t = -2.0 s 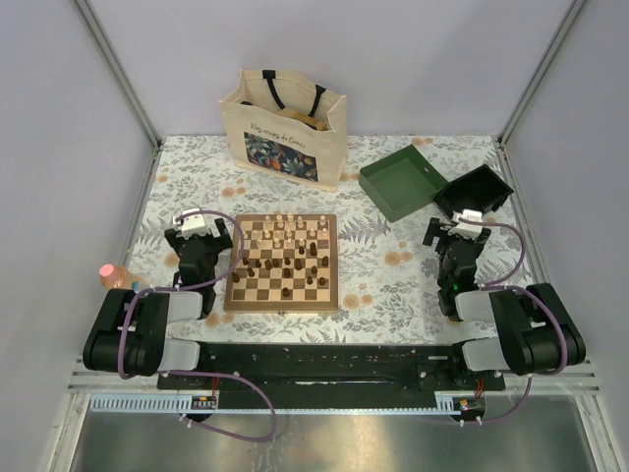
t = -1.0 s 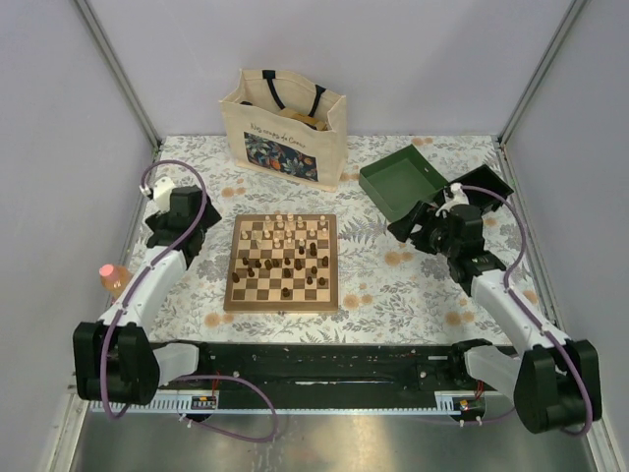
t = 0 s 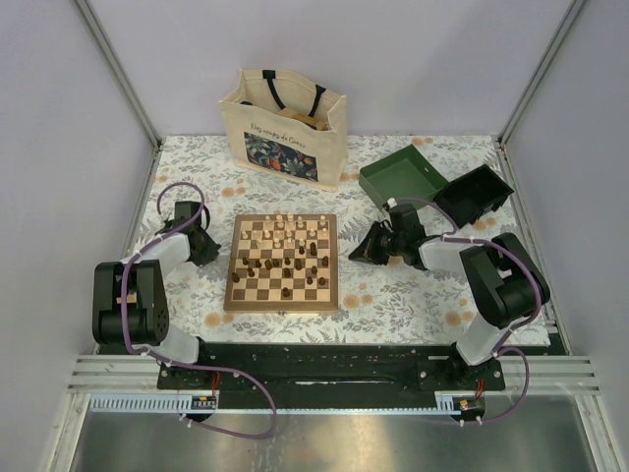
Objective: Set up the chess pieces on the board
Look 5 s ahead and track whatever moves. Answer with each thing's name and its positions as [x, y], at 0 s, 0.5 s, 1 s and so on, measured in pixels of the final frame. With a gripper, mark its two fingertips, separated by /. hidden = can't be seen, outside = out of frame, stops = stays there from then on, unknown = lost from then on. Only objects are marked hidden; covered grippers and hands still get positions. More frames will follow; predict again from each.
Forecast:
wooden chessboard: [283, 263] [295, 263] [308, 264] [321, 265] [325, 265] stops
dark chess knight: [325, 262] [337, 262] [350, 263] [363, 263] [367, 264] stops
dark chess rook: [286, 292] [299, 293] [312, 293] [326, 294] [330, 295] stops
tall dark chess piece: [313, 249] [326, 249] [339, 250] [352, 251] stops
tall dark chess piece: [298, 264] [310, 264] [324, 265] [337, 265] [341, 265] stops
robot's left gripper: [214, 257]/[214, 257] [228, 256]/[228, 256] [243, 256]/[243, 256] [266, 259]/[266, 259] [266, 262]/[267, 262] [218, 247]/[247, 232] [209, 248]/[240, 234] [199, 238]/[234, 230] [195, 243]/[232, 236] stops
robot's right gripper: [350, 256]/[350, 256] [347, 258]/[347, 258] [352, 256]/[352, 256] [377, 256]/[377, 256] [386, 239]/[401, 244] [386, 227]/[411, 234] [374, 251]/[391, 253] [365, 255]/[381, 256] [363, 258]/[374, 258] [366, 259]/[373, 259] [368, 259]/[372, 259]

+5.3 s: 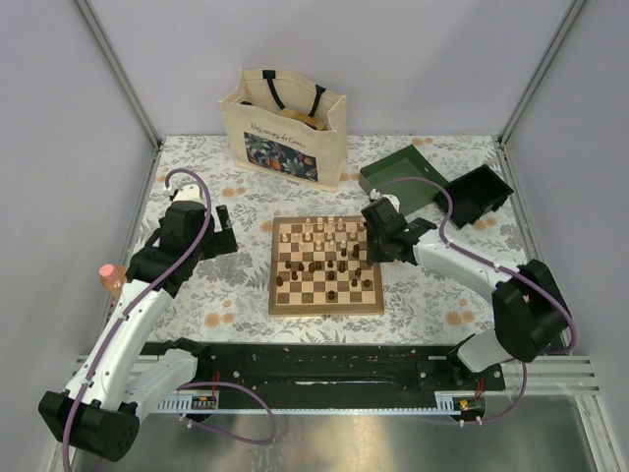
dark chess knight: [370, 261] hidden hidden hidden [355, 295] stops
robot's right gripper: [370, 256]/[373, 256] [372, 264]/[374, 264] [363, 290]/[364, 289] [358, 292]/[360, 291] [355, 290]/[357, 289] [353, 290]/[355, 289] [352, 292]/[358, 290] [341, 283]/[354, 279] [326, 295]/[339, 289] [325, 292]/[335, 288] [329, 293]/[334, 291]

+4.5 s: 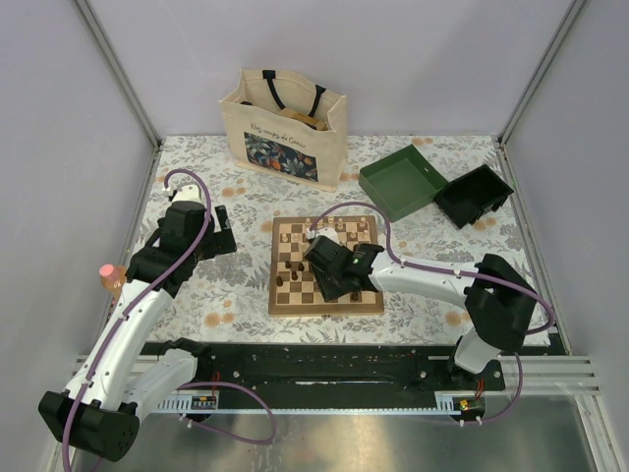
dark chess rook: hidden [331, 295] hidden hidden hidden hidden hidden [367, 296] stops
robot's right gripper: [326, 293]/[335, 289] [329, 293]/[333, 291] [334, 280]/[337, 279] [366, 287]/[369, 286] [368, 294]/[371, 293] [366, 294]/[370, 293] [364, 294]/[371, 292] [350, 278]/[363, 274] [324, 269]/[337, 264] [324, 274]/[336, 270] [332, 253]/[346, 249]

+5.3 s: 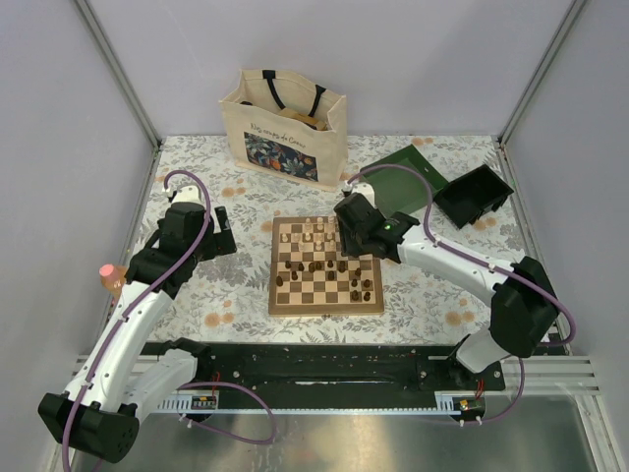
tall dark chess piece: hidden [356, 251] [356, 251] [356, 251] [356, 246] [348, 250] [325, 284] [319, 294] stops
robot's right gripper: [347, 246]/[360, 244] [351, 248]/[365, 246] [351, 247]/[363, 245] [352, 246]/[358, 245] [356, 240]/[360, 239] [338, 251]/[342, 249] [319, 285]/[323, 283] [315, 290]/[319, 289] [316, 291]/[320, 289] [312, 292]/[323, 287] [312, 278]/[328, 271]

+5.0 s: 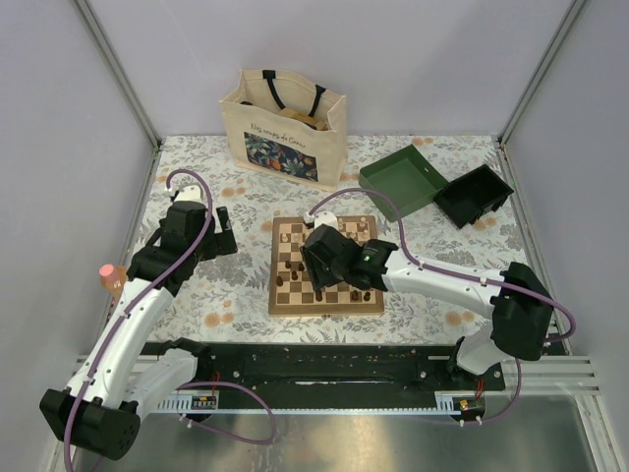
tall dark chess piece: hidden hidden [342, 265] [342, 265] hidden hidden hidden [332, 293] stops
robot's right gripper: [312, 277]/[328, 270] [330, 258]/[347, 254] [333, 265]/[346, 261] [339, 264]/[345, 262] [342, 261]/[345, 261] [348, 266]/[350, 266] [334, 285]/[336, 284] [330, 292]/[333, 291] stops

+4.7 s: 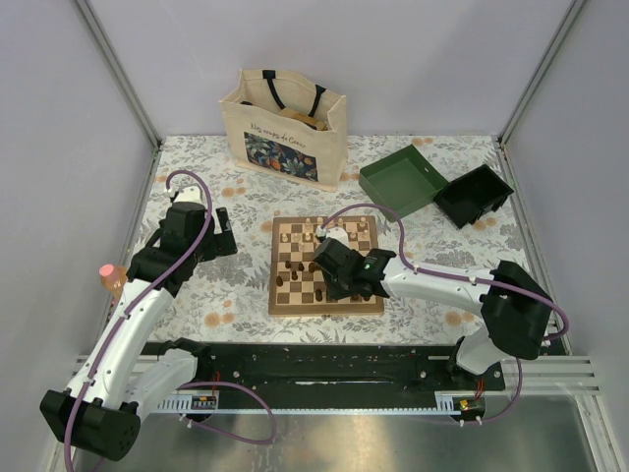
robot's right gripper: [329, 292]/[332, 291] [330, 292]/[333, 291] [330, 292]/[334, 290] [331, 290]/[343, 286] [322, 269]/[337, 263] [334, 256]/[348, 252] [326, 269]/[340, 264] [326, 270]/[337, 266] [327, 274]/[338, 271] stops

